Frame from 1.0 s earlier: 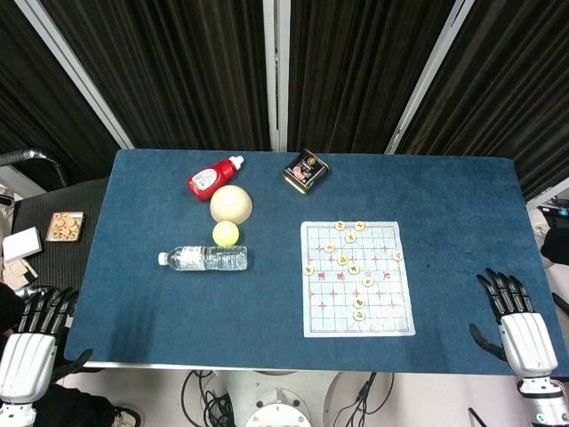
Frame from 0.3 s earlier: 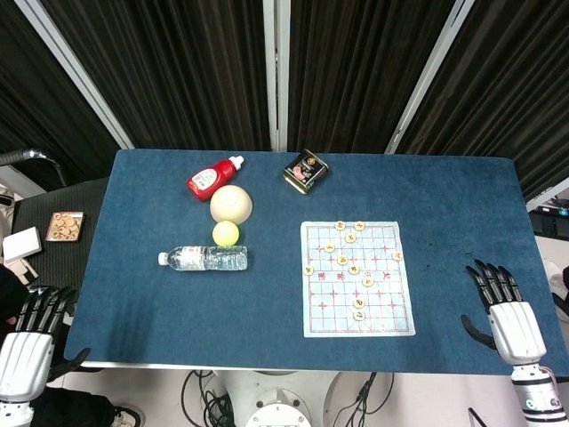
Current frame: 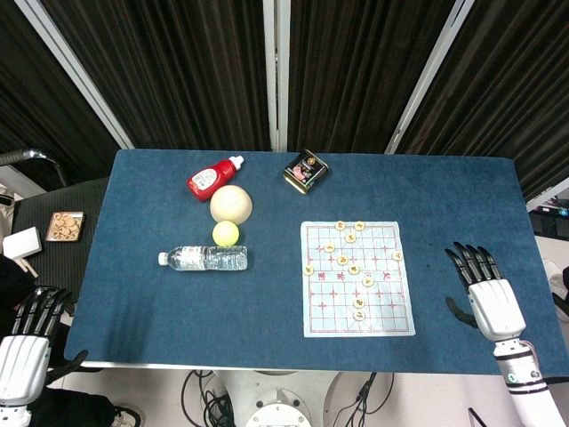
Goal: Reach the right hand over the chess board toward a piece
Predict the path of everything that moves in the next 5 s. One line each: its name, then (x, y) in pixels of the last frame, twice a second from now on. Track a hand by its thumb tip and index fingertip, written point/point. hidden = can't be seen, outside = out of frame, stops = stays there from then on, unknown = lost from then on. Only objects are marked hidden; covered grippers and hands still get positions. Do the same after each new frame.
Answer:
round wooden chess piece: (354, 269) (354, 269) (354, 269) (354, 269) (354, 269) (354, 269) (354, 269) (351, 270) (346, 271) (343, 271) (341, 271)
left robot hand: (87, 351)/(71, 293) (85, 357)/(70, 298) (84, 359)/(67, 301) (75, 362)/(55, 305) (68, 363)/(44, 307) (67, 362)/(43, 306) (66, 362)/(41, 306) (65, 363)/(39, 307) (62, 365)/(37, 307) (60, 365)/(34, 308) (59, 365)/(32, 308)
right robot hand: (446, 297)/(445, 249) (408, 277)/(396, 235) (379, 278)/(368, 252) (363, 279)/(357, 258) (360, 277)/(356, 256) (355, 278)/(352, 260) (355, 276)/(353, 263) (352, 277)/(351, 264) (347, 277)/(345, 265) (344, 278)/(342, 262) (348, 276)/(345, 253)

